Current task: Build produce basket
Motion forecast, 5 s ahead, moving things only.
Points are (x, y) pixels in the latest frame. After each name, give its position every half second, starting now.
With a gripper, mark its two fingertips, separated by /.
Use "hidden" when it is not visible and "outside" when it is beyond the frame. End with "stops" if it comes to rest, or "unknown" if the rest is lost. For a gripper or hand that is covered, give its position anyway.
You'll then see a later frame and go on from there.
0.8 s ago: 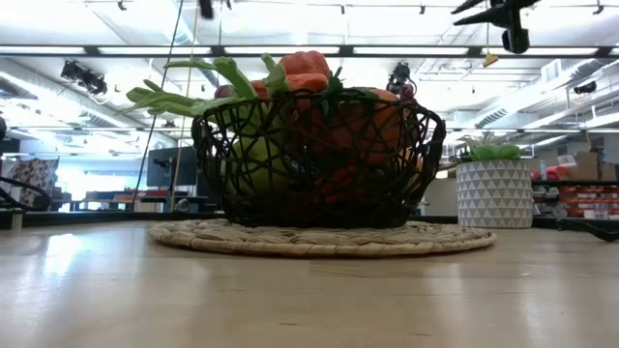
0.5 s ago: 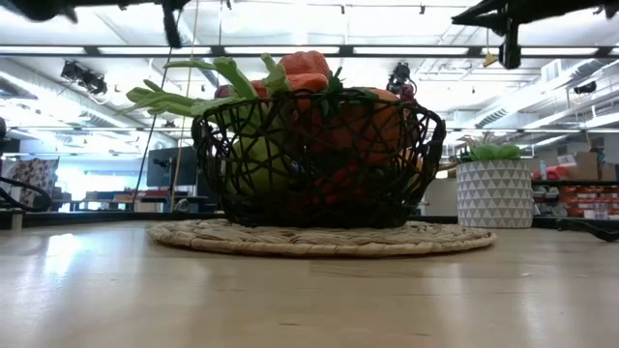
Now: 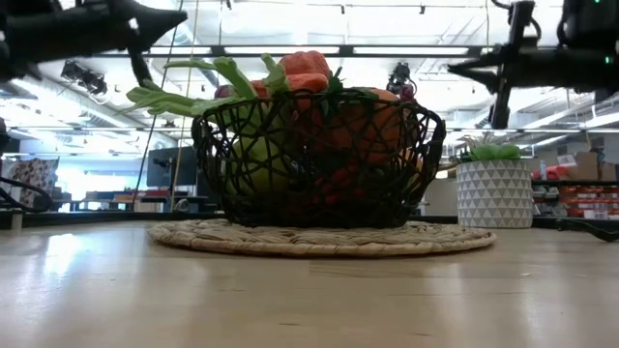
robot's left gripper: (190, 13)/(190, 13) (181, 32)/(181, 32) (177, 47)/(177, 47) (174, 97)/(174, 97) (177, 112)/(177, 112) (183, 100)/(182, 99) (178, 115)/(177, 113) (177, 110)/(176, 108) (161, 54)/(160, 52) (144, 27)/(141, 23) (143, 26)/(140, 23)
robot's right gripper: (446, 69)/(446, 69) (452, 84)/(452, 84) (453, 91)/(453, 91) (456, 111)/(456, 111) (455, 122)/(455, 122) (458, 135)/(458, 136) (465, 155)/(464, 156) (466, 153)/(465, 153) (465, 104)/(464, 105) (475, 102)/(474, 102) (479, 86)/(478, 87)

